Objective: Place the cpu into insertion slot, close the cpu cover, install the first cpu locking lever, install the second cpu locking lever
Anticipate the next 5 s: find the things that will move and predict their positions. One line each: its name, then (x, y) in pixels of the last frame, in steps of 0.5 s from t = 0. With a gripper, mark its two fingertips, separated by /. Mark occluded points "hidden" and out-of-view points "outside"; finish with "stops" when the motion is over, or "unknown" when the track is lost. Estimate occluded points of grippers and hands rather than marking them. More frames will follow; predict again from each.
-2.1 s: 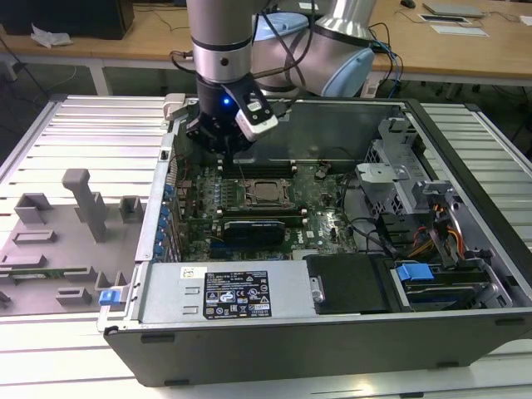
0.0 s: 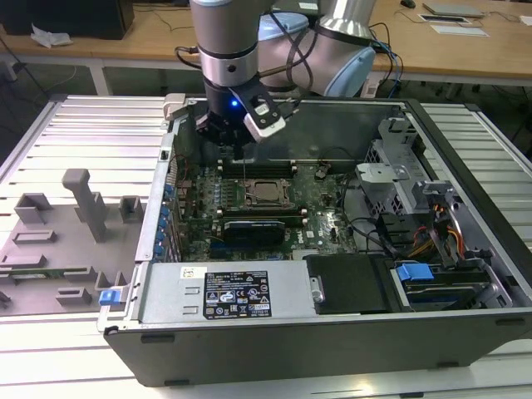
metal cpu locking lever: (244, 168) (249, 169) (254, 170) (259, 171) stops
gripper: (237, 157)/(236, 157) (249, 158)/(249, 158) (256, 158)/(256, 158) (258, 158)/(258, 158) (266, 158)/(265, 159) (266, 159)/(265, 159) (265, 161)/(265, 161) (265, 163)/(265, 163) (265, 165)/(265, 165) (266, 168)/(266, 168) (269, 168)/(269, 168)

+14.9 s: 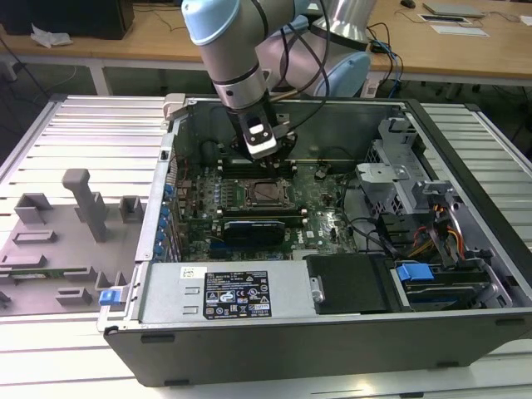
gripper: (275, 175)/(275, 175) (275, 175)/(275, 175) (275, 176)/(275, 176) (275, 177)/(275, 177) (275, 178)/(275, 178) (275, 177)/(275, 177) (276, 172)/(275, 172) (276, 165)/(276, 165) (278, 155)/(277, 155) (279, 145)/(279, 145) (279, 145)/(279, 145)

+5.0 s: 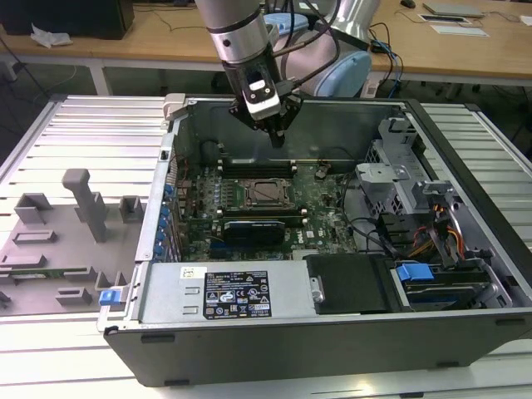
gripper: (279, 145)/(279, 145) (271, 147)/(271, 147) (262, 149)/(262, 149) (259, 150)/(259, 150) (259, 151)/(258, 151) (257, 153)/(257, 152) (256, 157)/(256, 157) (256, 161)/(255, 161) stops

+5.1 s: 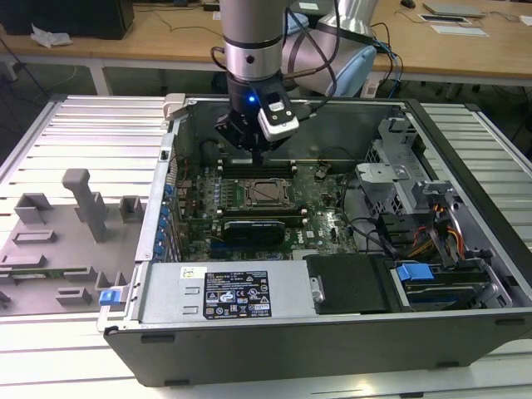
gripper: (259, 165)/(258, 165) (269, 166)/(269, 166) (271, 168)/(270, 168) (271, 172)/(270, 172) (271, 177)/(271, 177) (271, 180)/(271, 180) (268, 183)/(268, 183) stops

